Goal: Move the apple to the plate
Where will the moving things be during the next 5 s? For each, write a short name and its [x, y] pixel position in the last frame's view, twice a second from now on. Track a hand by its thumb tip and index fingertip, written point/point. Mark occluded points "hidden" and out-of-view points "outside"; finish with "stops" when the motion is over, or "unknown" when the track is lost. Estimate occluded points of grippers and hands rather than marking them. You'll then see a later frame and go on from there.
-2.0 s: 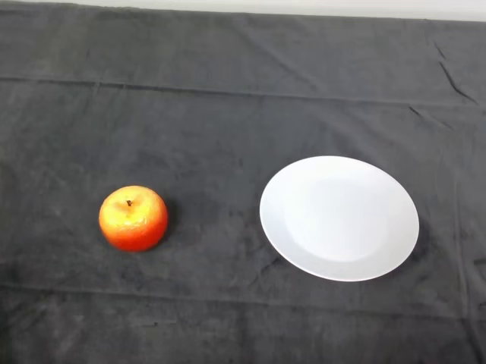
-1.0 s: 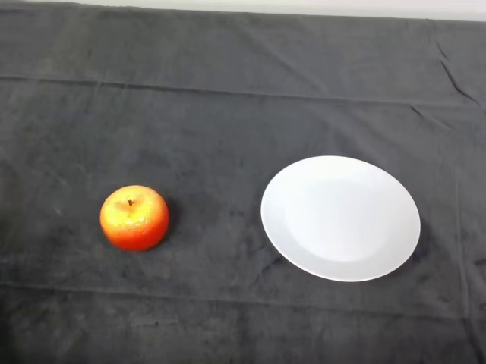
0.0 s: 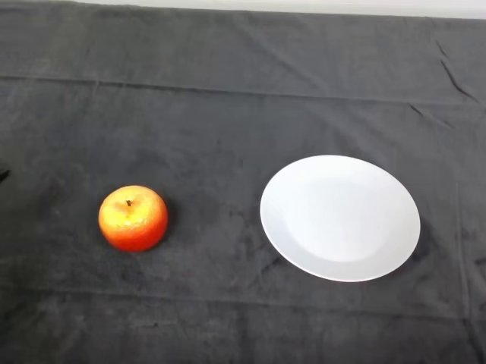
red and yellow apple: [133, 218] [133, 218] [133, 218] [133, 218] [133, 218] [134, 218] [141, 217] [157, 181] [203, 168] [253, 151] [293, 177]
black robot hand: [9, 171]/[0, 49] [55, 173]/[0, 38] [109, 197]/[0, 53] [154, 246]/[51, 95] [179, 266]/[100, 111] [170, 269]/[109, 123] [179, 249]/[174, 180] [183, 216]/[190, 143] [232, 203]/[238, 129] [283, 188]/[292, 111] [319, 217]/[336, 143]

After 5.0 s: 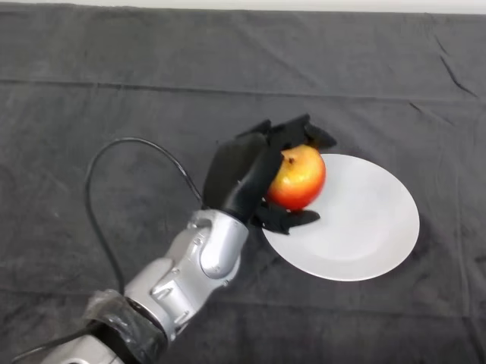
red and yellow apple: [293, 177] [333, 200] [350, 219] [328, 208] [333, 212] stops
black robot hand: [319, 217]/[336, 143] [354, 242]/[379, 171] [348, 273]/[375, 136] [327, 262]/[346, 105] [283, 201]/[277, 27] [196, 181]/[135, 2] [86, 178]/[0, 15] outside outside outside outside

